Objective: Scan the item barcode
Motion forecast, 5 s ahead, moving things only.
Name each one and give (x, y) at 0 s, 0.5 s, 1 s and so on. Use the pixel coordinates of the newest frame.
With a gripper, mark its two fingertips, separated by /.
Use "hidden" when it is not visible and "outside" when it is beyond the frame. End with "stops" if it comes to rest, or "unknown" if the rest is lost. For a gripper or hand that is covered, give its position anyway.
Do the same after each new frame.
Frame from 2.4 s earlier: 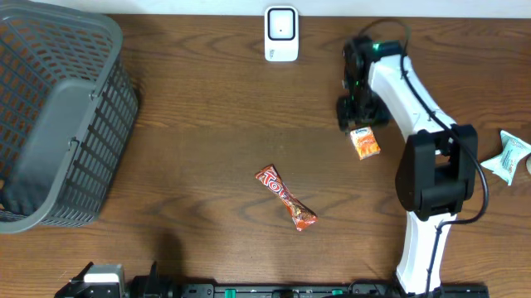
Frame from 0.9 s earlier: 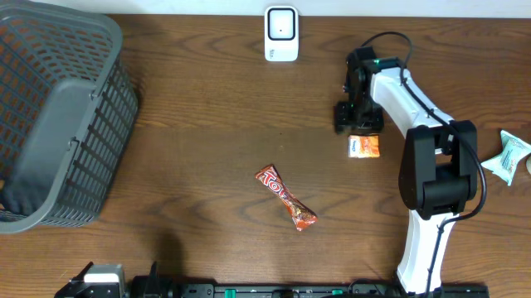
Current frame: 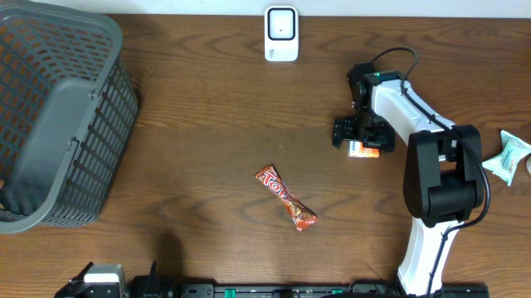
small orange packet: (363, 147) (363, 147) (355, 153) (337, 166) (329, 172) (310, 131) (282, 67) (277, 20) (279, 15) hidden (465, 91)
robot's right gripper: (340, 147)/(378, 152) (349, 149)/(377, 150) (352, 155)/(369, 156) (324, 167)/(339, 172) (319, 173)/(333, 180) (295, 136)/(304, 141) (274, 61)/(286, 60) (269, 5)/(284, 2) (277, 22)/(291, 20) (297, 47)/(308, 45) (437, 76)/(453, 77)

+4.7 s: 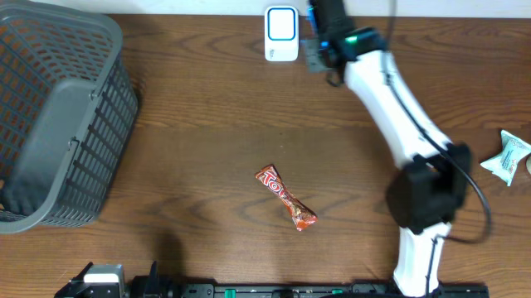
small orange packet: hidden (465, 91) (466, 109) (466, 123) stops
red candy bar: (285, 197) (285, 197) (285, 197) (285, 197) (285, 197) (286, 196) (286, 195) (283, 161) (280, 139) (278, 136) (286, 155)
robot's right gripper: (325, 56)/(340, 54) (468, 91)/(483, 95) (457, 118)/(494, 135) (452, 106)/(452, 106) (283, 150)/(320, 139) (279, 191)/(294, 181) (281, 189)/(281, 189) (278, 152)/(278, 152) (274, 132)/(274, 132) (274, 132)/(274, 132) (280, 151)/(280, 151)

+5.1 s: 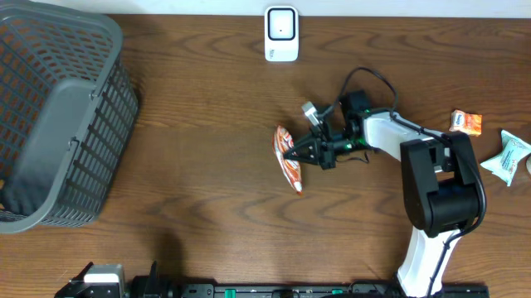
small orange packet: (466, 123) (466, 123) (466, 123) (466, 123) (466, 123) (466, 123) (466, 123) (466, 123) (476, 129) (497, 144) (507, 155)
red candy bar: (288, 160) (298, 161) (287, 149) (275, 115) (295, 49) (300, 44) (341, 55) (382, 66) (426, 92) (466, 131) (475, 134)
pale teal pouch: (508, 157) (508, 157) (508, 157) (508, 157) (508, 157) (508, 157) (508, 157) (508, 157) (508, 157) (512, 159) (524, 165)
robot's right gripper: (285, 155)/(285, 155) (295, 157)/(295, 157) (294, 156)/(294, 156) (266, 104)/(266, 104) (300, 29)/(300, 29) (293, 39)/(293, 39) (283, 45)/(283, 45) (339, 70)/(339, 70) (425, 89)/(425, 89) (473, 129)/(486, 134) (475, 57)/(513, 79)

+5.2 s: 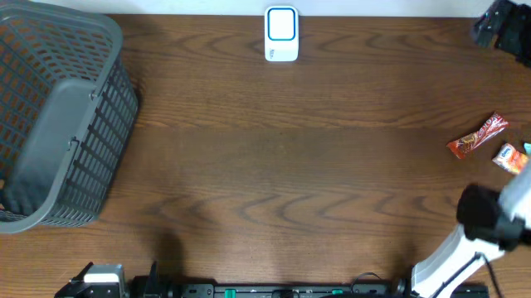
robot's left gripper: (94, 264)/(153, 264) (94, 264)/(153, 264) (94, 264)/(153, 264) (94, 264)/(153, 264) (94, 264)/(153, 264) (94, 264)/(153, 264) (94, 264)/(153, 264) (94, 264)/(153, 264) (94, 264)/(153, 264) (94, 264)/(153, 264) (91, 199)/(152, 200)
robot's right gripper: (475, 25)/(522, 46) (491, 77)/outside (518, 233)/outside (483, 206)/outside (439, 164)/(507, 162) (412, 158)/(467, 157) (393, 164)/(440, 164) (386, 169)/(431, 167) stops

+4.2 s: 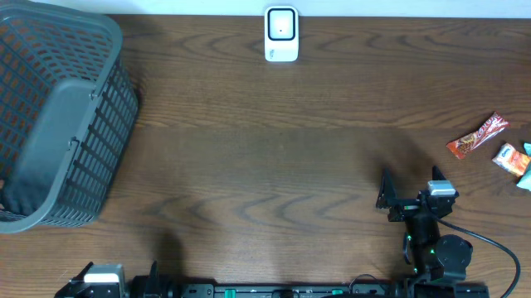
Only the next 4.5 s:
robot's left gripper: (94, 264)/(153, 264) (89, 254)/(150, 254) (110, 173)/(165, 175) (135, 171)/(183, 175) (147, 169)/(191, 175) (145, 167)/(190, 172) stops

